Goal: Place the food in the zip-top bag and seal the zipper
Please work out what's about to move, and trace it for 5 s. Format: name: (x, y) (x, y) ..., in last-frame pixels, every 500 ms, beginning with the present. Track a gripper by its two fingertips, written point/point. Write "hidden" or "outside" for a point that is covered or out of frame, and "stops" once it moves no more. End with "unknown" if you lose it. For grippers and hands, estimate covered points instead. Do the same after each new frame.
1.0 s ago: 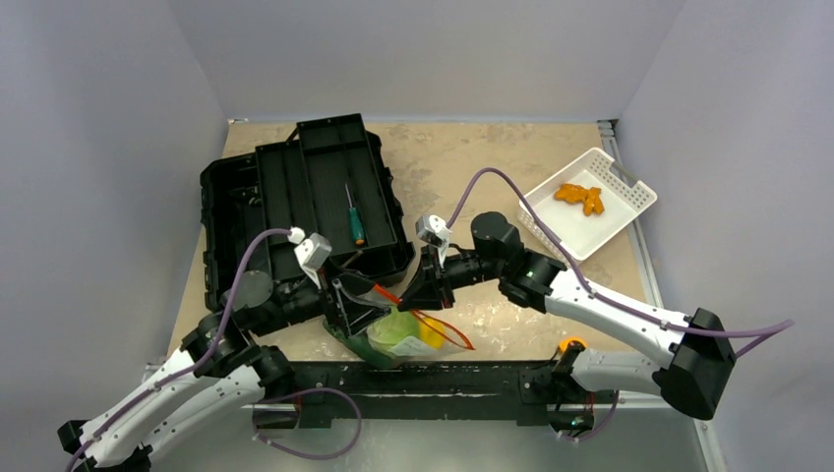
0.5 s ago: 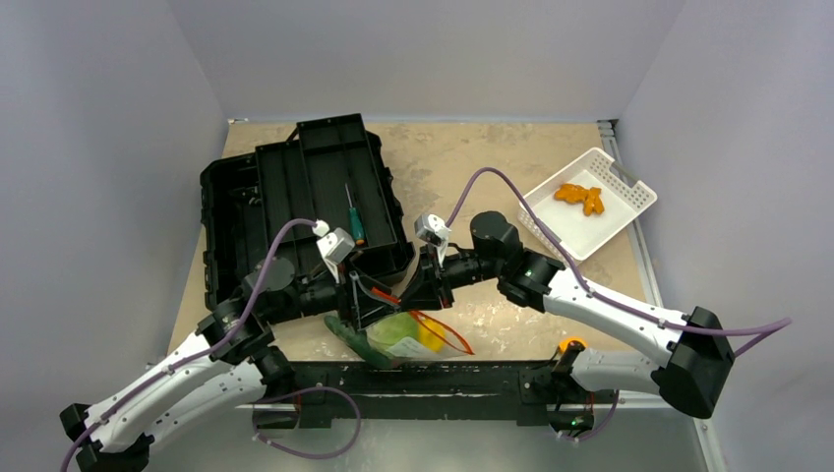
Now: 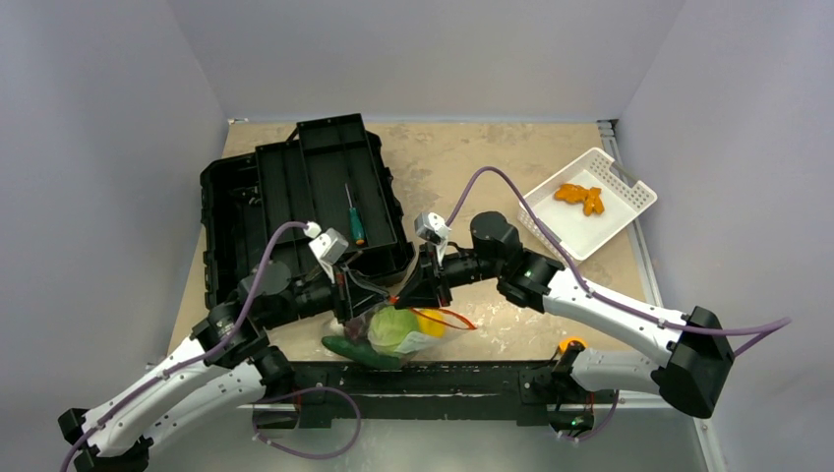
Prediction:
clear zip-top bag of vegetables with orange zipper: (395, 331) (387, 327) (355, 322) (335, 327) (331, 326) (362, 338) (369, 342) (391, 325) (431, 307) (476, 289) (483, 283)
robot's left gripper: (387, 292)/(387, 292) (351, 284)/(351, 284) (307, 286)/(307, 286) (278, 291)/(278, 291) (296, 293)/(296, 293) (358, 299)/(358, 299) (367, 300)/(367, 300) (341, 280)/(361, 294) (329, 280)/(352, 290) (321, 281)/(345, 290) (312, 273)/(338, 281)
robot's right gripper: (395, 303)/(395, 302) (393, 295)/(393, 294) (399, 295)/(399, 294) (401, 294)/(401, 293) (401, 310)/(408, 280) (370, 327)/(371, 297) (363, 315)/(363, 315) (382, 300)/(382, 300) (462, 252)/(462, 252) (501, 245)/(506, 246) (498, 235)/(522, 239)

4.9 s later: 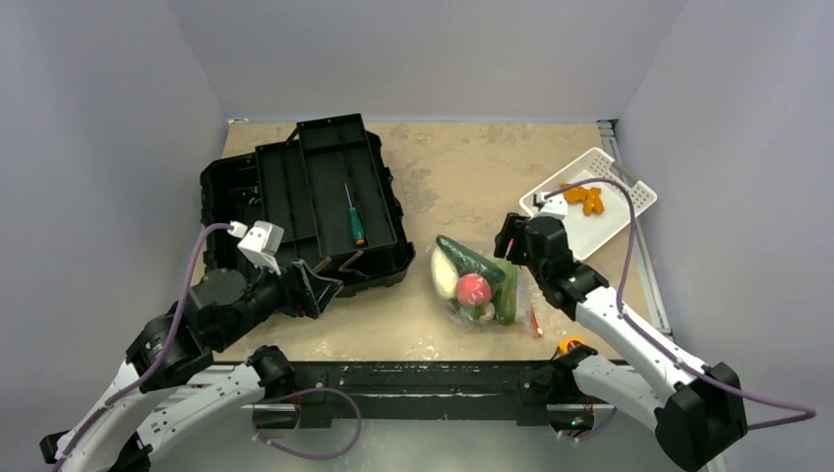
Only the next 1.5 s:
robot's left gripper: (314, 274)/(339, 282) (280, 255)/(319, 265) (234, 245)/(276, 248) (213, 250)/(254, 250)
robot's right gripper: (498, 237)/(520, 241) (520, 213)/(557, 218) (606, 194)/(648, 201) (638, 207)/(681, 213)

